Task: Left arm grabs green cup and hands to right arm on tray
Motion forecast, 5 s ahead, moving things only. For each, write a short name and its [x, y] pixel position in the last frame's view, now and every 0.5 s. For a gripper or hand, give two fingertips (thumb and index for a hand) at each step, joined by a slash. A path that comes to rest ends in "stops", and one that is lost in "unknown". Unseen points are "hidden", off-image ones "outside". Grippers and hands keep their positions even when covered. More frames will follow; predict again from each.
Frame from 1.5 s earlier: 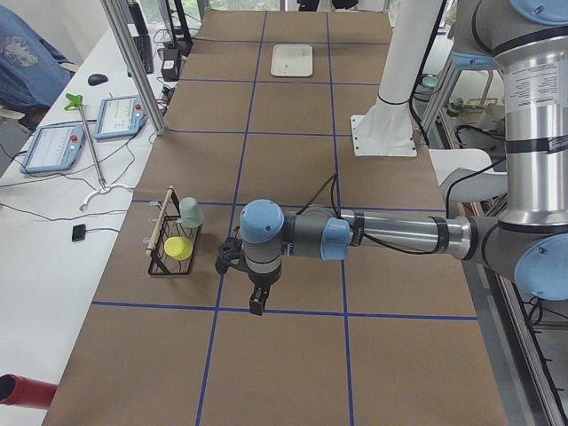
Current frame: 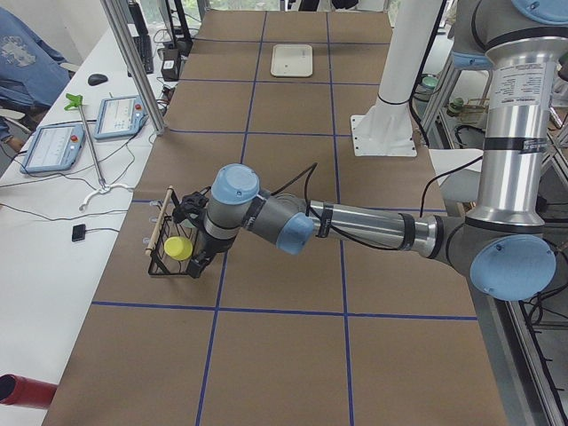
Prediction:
pale green cup: [191, 212] [191, 212] [191, 212] [191, 212] [191, 212] [191, 212] [191, 212] [190, 207] [187, 197] [192, 173] [207, 137]
robot's left gripper: [199, 275]/[221, 252] [172, 274]/[195, 251] [168, 222]/[186, 201] [174, 206]/[189, 186] [180, 213]/[194, 195] [183, 214]/[198, 197] [184, 216]/[198, 200] [183, 214]/[194, 202] [179, 199]/[190, 186] [185, 171]/[196, 156] [203, 142]/[211, 126]
robot's right gripper: [291, 11]/[285, 3] [281, 16]/[274, 8] [272, 29]/[266, 23] [270, 34]/[265, 29] [270, 34]/[265, 29] [270, 34]/[265, 29] [270, 34]/[264, 29] [270, 34]/[264, 29] [270, 34]/[264, 29] [269, 34]/[263, 29] [262, 32]/[258, 31]

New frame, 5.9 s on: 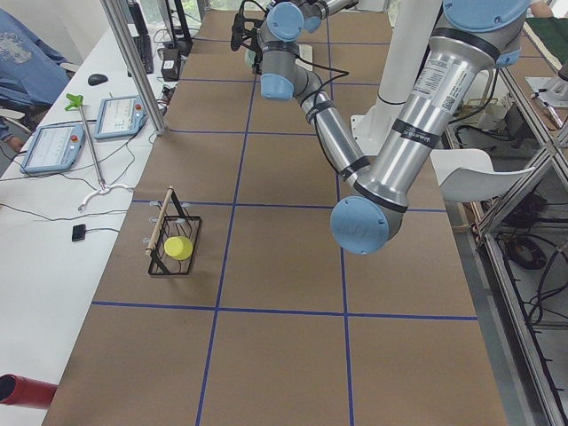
robot's left gripper: [254, 68]/[257, 48] [275, 49]/[278, 28] [298, 33]/[303, 12] [300, 25]/[305, 3] [292, 25]/[296, 4] [288, 27]/[292, 6] [287, 28]/[291, 7] [288, 28]/[292, 7] [291, 29]/[295, 8] stops
robot's right gripper: [267, 11]/[261, 25] outside/[273, 18] outside/[286, 2] outside/[289, 8] outside/[288, 19] outside/[292, 20] outside/[293, 18] outside/[292, 16] outside/[290, 16] outside/[290, 13] [293, 2]/[292, 6]

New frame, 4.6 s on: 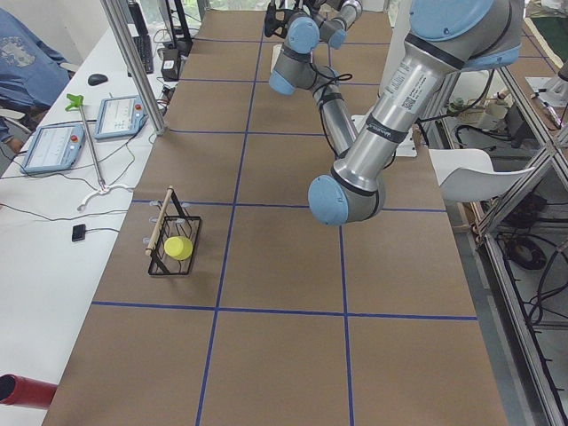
pale green cup: hidden hidden hidden hidden [255, 32] [257, 28] [260, 24] [266, 22] [276, 23] [281, 27] [283, 33]
robot's left gripper: [293, 28]/[297, 7] [294, 27]/[298, 6] [293, 31]/[298, 2] [292, 34]/[297, 5] [283, 55]/[288, 28] [268, 90]/[273, 66] [247, 132]/[256, 111] [227, 184]/[242, 165] [240, 247]/[254, 225] [261, 310]/[271, 281] [270, 335]/[277, 301]
robot's right gripper: outside/[291, 11] [293, 2]/[292, 5] [293, 1]/[292, 3] [279, 12]/[279, 13] [257, 26]/[257, 27] [248, 12]/[248, 12] [252, 15]/[253, 15] [267, 24]/[267, 24] [278, 25]/[278, 25] [281, 26]/[281, 26] [283, 35]/[283, 34]

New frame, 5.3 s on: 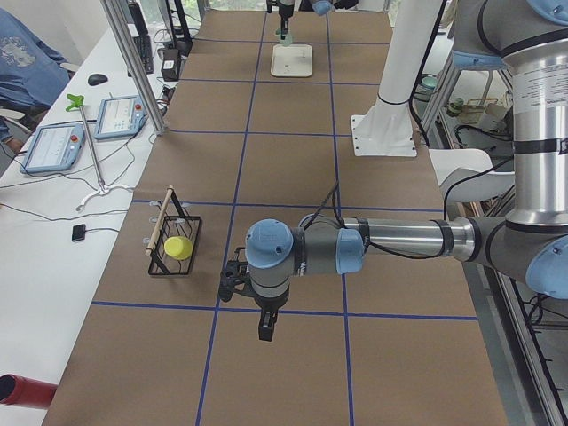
pale green cup: [284, 37] [284, 40] [285, 43] [286, 47] [287, 50] stops
seated person's hand: [24, 145]/[21, 153] [24, 145]/[21, 153] [24, 145]/[21, 153] [24, 145]/[21, 153] [24, 145]/[21, 153] [24, 145]/[21, 153] [24, 145]/[21, 153] [24, 145]/[21, 153] [24, 136]/[23, 143] [23, 122]/[27, 129] [23, 109]/[30, 114]
robot's left gripper: [268, 333]/[276, 299] [267, 332]/[274, 298] [267, 333]/[275, 298] [267, 333]/[275, 299] [268, 334]/[275, 299] [267, 333]/[275, 298] [266, 332]/[274, 297] [267, 333]/[275, 298] [268, 332]/[275, 298] [266, 326]/[274, 292] [264, 321]/[274, 288]
robot's right gripper: [284, 42]/[284, 41] [283, 46]/[283, 46] [283, 46]/[283, 46] [284, 52]/[284, 51] [285, 54]/[286, 52] [286, 56]/[288, 46] [288, 44]/[288, 33] [290, 25]/[287, 15] [294, 8]/outside [306, 5]/outside [309, 7]/outside

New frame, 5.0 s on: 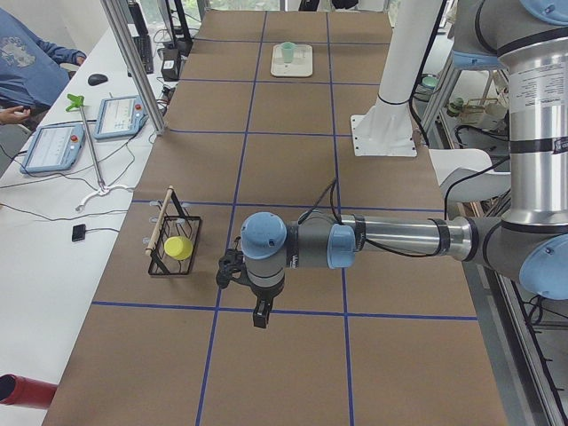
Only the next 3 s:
seated person's hand: [23, 107]/[30, 113] [29, 111]/[35, 116] [35, 114]/[39, 120] stops

